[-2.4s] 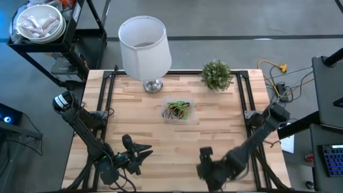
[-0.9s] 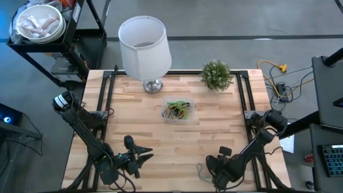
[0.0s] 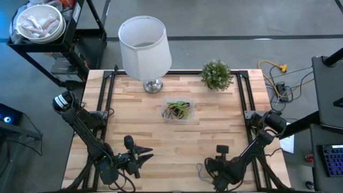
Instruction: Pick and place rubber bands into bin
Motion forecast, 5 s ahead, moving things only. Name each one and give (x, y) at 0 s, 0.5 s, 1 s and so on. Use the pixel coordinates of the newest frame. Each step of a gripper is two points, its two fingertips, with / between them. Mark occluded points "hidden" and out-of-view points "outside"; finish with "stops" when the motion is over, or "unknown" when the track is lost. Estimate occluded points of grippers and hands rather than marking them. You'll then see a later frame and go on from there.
blue rubber band: hidden hidden (194, 143) (189, 122) (189, 100) hidden hidden hidden hidden hidden (176, 113)
robot's left gripper: (152, 150)/(153, 154) (152, 150)/(153, 154) (152, 149)/(153, 154) (152, 150)/(153, 154) (153, 152)/(153, 157) (152, 151)/(153, 156) (152, 151)/(153, 156) (152, 151)/(153, 156) (152, 151)/(152, 155) (158, 155)/(157, 160) (173, 164)/(171, 168)
robot's right gripper: (216, 161)/(216, 161) (207, 156)/(207, 156) (198, 144)/(198, 144) (191, 120)/(191, 120) (193, 95)/(193, 95) (190, 93)/(190, 93) (183, 98)/(183, 98) (181, 106)/(181, 105) (183, 115)/(184, 111) (197, 144)/(197, 139) (210, 166)/(210, 162)

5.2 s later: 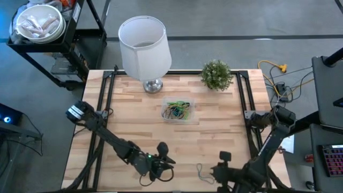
teal rubber band: (204, 175) (204, 175) (204, 175) (204, 175) (204, 175) (202, 173) (195, 167) (185, 154) (179, 129) (178, 112) (176, 112)
robot's left gripper: (175, 163)/(173, 167) (173, 160)/(171, 164) (172, 159)/(171, 162) (172, 159)/(171, 162) (172, 159)/(171, 162) (172, 159)/(171, 162) (164, 155)/(163, 159) (155, 157)/(154, 162) (153, 159)/(153, 163) stops
robot's right gripper: (210, 171)/(210, 168) (210, 183)/(210, 179) (210, 178)/(210, 175) (207, 179)/(207, 176) (209, 177)/(209, 177) (205, 172)/(205, 172) (198, 164)/(198, 164) (189, 151)/(189, 151) (182, 123)/(182, 123) (181, 101)/(181, 101) (179, 101)/(179, 101)

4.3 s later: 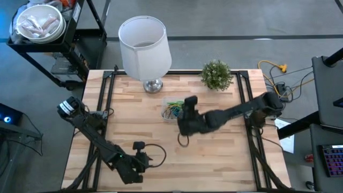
robot's left gripper: (152, 161)/(152, 165) (152, 161)/(152, 166) (152, 161)/(152, 166) (153, 163)/(153, 167) (159, 142)/(160, 147) (165, 130)/(164, 135) (150, 90)/(150, 95) (137, 87)/(138, 91) (141, 90)/(142, 95) (139, 93)/(140, 98) (138, 95)/(139, 99)
robot's right gripper: (183, 105)/(183, 105) (179, 100)/(179, 100) (178, 103)/(178, 103) (178, 107)/(179, 103) (188, 117)/(188, 113) (208, 131)/(207, 127) (227, 114)/(227, 110) (245, 122)/(243, 119) (240, 123)/(239, 121) (235, 122)/(234, 119) (233, 119)/(232, 116)

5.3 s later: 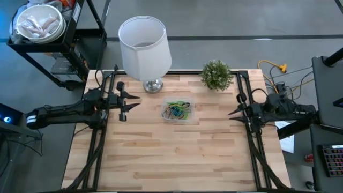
robot's left gripper: (139, 97)/(139, 101) (140, 103)/(140, 107) (134, 103)/(134, 107) (135, 106)/(134, 110) (135, 107)/(135, 111) (136, 110)/(136, 114) (132, 112)/(132, 116) (132, 112)/(131, 116) (132, 113)/(131, 118) (133, 115)/(132, 119) (134, 116)/(133, 120)
robot's right gripper: (229, 119)/(228, 115) (225, 117)/(224, 114) (221, 118)/(221, 115) (220, 118)/(220, 116) (221, 120)/(221, 117) (221, 121)/(220, 118) (222, 121)/(221, 118) (223, 121)/(222, 118) (225, 124)/(224, 121) (220, 125)/(219, 123) (218, 123)/(218, 121)

